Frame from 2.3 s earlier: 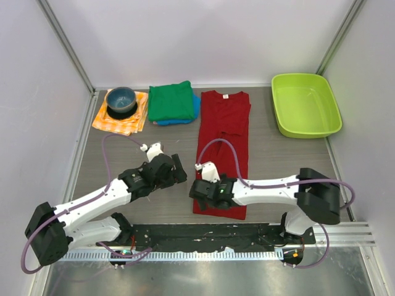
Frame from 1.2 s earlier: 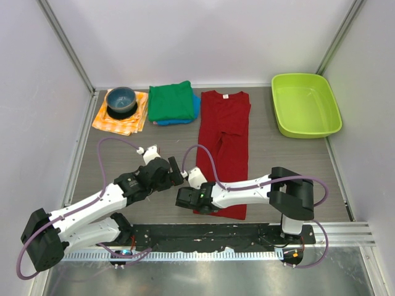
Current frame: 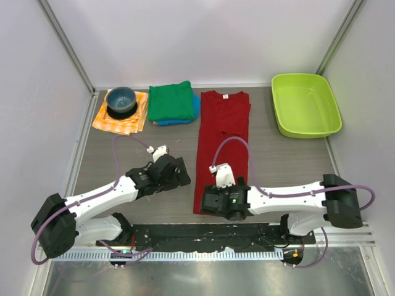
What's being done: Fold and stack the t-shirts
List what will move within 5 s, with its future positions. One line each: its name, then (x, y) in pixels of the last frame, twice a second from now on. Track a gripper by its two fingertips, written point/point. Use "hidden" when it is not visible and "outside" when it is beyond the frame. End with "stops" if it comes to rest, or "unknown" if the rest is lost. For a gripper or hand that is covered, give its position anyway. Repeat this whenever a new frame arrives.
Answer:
red t-shirt: (223, 155) (223, 155) (223, 155) (223, 155) (222, 157) (220, 158) (222, 145) (222, 143) stops
robot's left gripper: (170, 185)/(190, 179) (187, 205)/(205, 201) (196, 209)/(210, 203) (200, 211)/(205, 209) (205, 210)/(205, 210) (201, 219)/(201, 219) (199, 182)/(199, 182) (208, 164)/(208, 164) (204, 156)/(205, 155) (196, 138)/(211, 129) (191, 162)/(208, 155)
robot's right gripper: (217, 200)/(239, 193) (233, 202)/(254, 204) (229, 212)/(248, 215) (232, 213)/(244, 216) (240, 213)/(241, 213) (225, 221)/(225, 221) (236, 185)/(237, 185) (244, 169)/(244, 169) (242, 158)/(242, 158) (234, 139)/(252, 144) (227, 148)/(247, 151)

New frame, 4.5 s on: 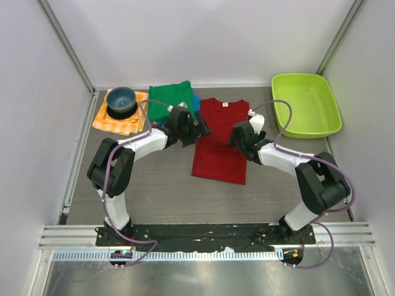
red t-shirt: (222, 141) (222, 141) (222, 141) (222, 141) (222, 141) (222, 141) (222, 142) (218, 153) (213, 168) (212, 154) (211, 146)
robot's left gripper: (196, 141)/(212, 132) (190, 159)/(207, 152) (186, 176)/(203, 170) (191, 171)/(207, 164) (194, 171)/(204, 167) (197, 171)/(200, 170) (198, 172)/(199, 172) (195, 189)/(195, 189) (195, 202)/(195, 202) (191, 166)/(191, 166) (191, 139)/(191, 139)
robot's right gripper: (234, 141)/(251, 146) (227, 145)/(247, 149) (238, 173)/(258, 177) (236, 179)/(252, 184) (236, 180)/(249, 185) (242, 178)/(249, 181) (240, 178)/(240, 178) (240, 189)/(240, 189) (232, 198)/(232, 198) (234, 169)/(234, 169) (233, 132)/(234, 132)

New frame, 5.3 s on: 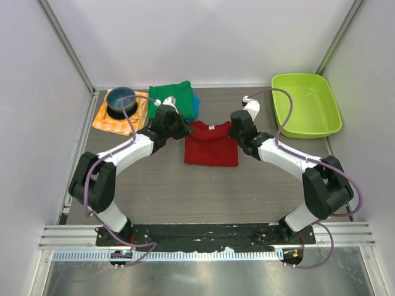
red t-shirt: (211, 144) (212, 142) (212, 142) (212, 142) (212, 142) (213, 141) (215, 141) (214, 149) (214, 153) stops
robot's left gripper: (193, 130)/(193, 130) (184, 124)/(198, 115) (172, 142)/(187, 133) (164, 167)/(179, 157) (165, 168)/(179, 158) (164, 166)/(177, 155) (167, 165)/(178, 154) (184, 171)/(189, 157) (186, 170)/(187, 155) (196, 171)/(195, 156) (198, 179)/(198, 164)
robot's right gripper: (234, 127)/(234, 127) (226, 120)/(243, 125) (204, 128)/(224, 122) (208, 166)/(220, 149) (215, 172)/(221, 155) (212, 159)/(219, 146) (218, 155)/(219, 154) (218, 157)/(218, 156) (220, 160)/(220, 159) stops

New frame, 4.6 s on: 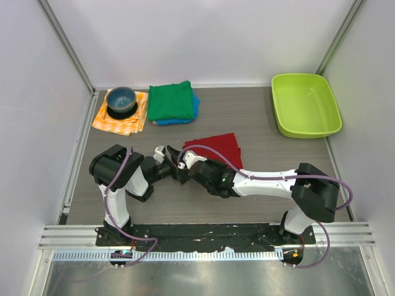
red t-shirt: (213, 155) (213, 155) (215, 158) (217, 162) (220, 167) (221, 169) (224, 172) (227, 166) (223, 135) (213, 112) (199, 98)
robot's left gripper: (196, 172)/(196, 157) (199, 179)/(199, 164) (204, 174)/(205, 159) (206, 173)/(206, 159) (206, 172)/(206, 158) (206, 174)/(208, 161) (209, 172)/(210, 170) (214, 163)/(215, 162) (214, 133)/(215, 132) (211, 101)/(212, 100) (185, 87)/(186, 86)
robot's right gripper: (218, 161)/(218, 161) (217, 160)/(217, 160) (216, 161)/(216, 160) (217, 165)/(218, 165) (218, 177)/(218, 177) (219, 182)/(220, 181) (219, 187)/(220, 186) (214, 194)/(225, 177) (225, 159)/(248, 156) (224, 167)/(246, 165) (219, 172)/(240, 170)

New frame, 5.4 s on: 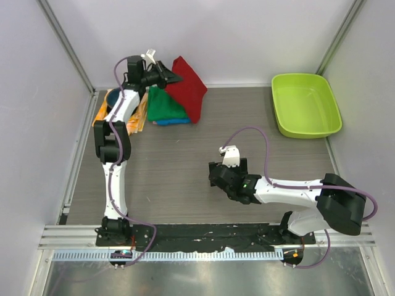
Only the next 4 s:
red t-shirt: (187, 89) (183, 85) (178, 88) (169, 97) (171, 103) stops
robot's left gripper: (182, 79)/(183, 79) (179, 72)/(180, 71) (167, 82)/(168, 81) (153, 96)/(154, 84) (160, 114)/(161, 100) (158, 134)/(169, 120) (155, 156)/(172, 147) (140, 137)/(161, 130) (119, 129)/(143, 122)
robot's right gripper: (215, 174)/(236, 171) (214, 175)/(235, 172) (214, 177)/(235, 174) (213, 180)/(234, 176) (209, 170)/(230, 167) (222, 144)/(245, 145) (230, 127)/(252, 130) (236, 115)/(260, 118) (245, 108)/(270, 112)

